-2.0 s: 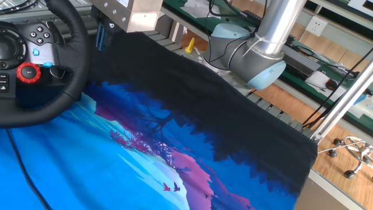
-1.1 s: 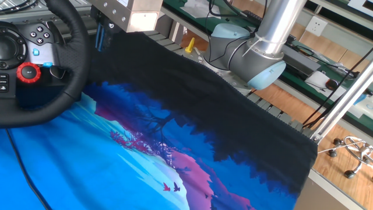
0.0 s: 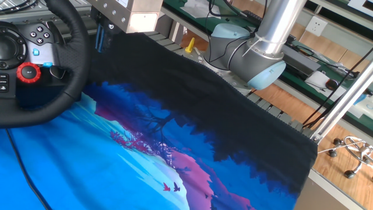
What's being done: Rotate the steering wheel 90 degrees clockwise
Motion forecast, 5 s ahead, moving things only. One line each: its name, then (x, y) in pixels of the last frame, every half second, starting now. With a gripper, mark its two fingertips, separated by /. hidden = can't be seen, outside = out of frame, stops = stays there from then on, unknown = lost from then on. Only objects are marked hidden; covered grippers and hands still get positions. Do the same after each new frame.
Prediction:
robot gripper: (97, 48)/(100, 52) (97, 48)/(100, 52) (97, 48)/(100, 52) (97, 48)/(100, 52) (97, 48)/(101, 52) (97, 48)/(101, 52) (97, 48)/(101, 52) (97, 48)/(101, 52) (95, 45)/(98, 48) (89, 36)/(92, 40) (72, 26)/(76, 29)

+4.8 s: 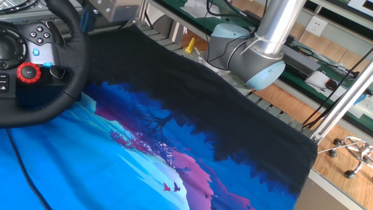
robot gripper: (81, 29)/(85, 32) (59, 21)/(62, 25) (51, 25)/(55, 28) (52, 33)/(56, 37) (61, 42)/(64, 45) (65, 50)/(69, 53) (65, 50)/(68, 53) (68, 40)/(72, 44) (73, 34)/(77, 38) (78, 26)/(82, 29) outside

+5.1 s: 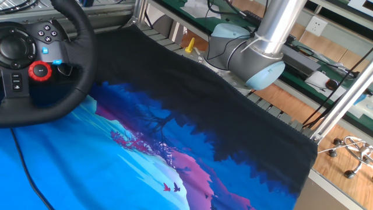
robot gripper: outside outside (71, 0)/(75, 1) (69, 6)/(73, 9) (69, 20)/(73, 23) (69, 16)/(73, 19) outside outside outside (71, 12)/(75, 15) (77, 19)/(81, 22)

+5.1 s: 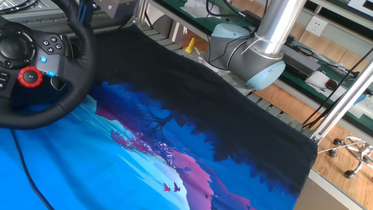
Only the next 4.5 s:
robot gripper: (78, 20)/(82, 24) (76, 10)/(80, 14) (68, 2)/(72, 5) (71, 6)/(75, 9) (73, 16)/(77, 20) outside outside outside outside (68, 1)/(72, 4)

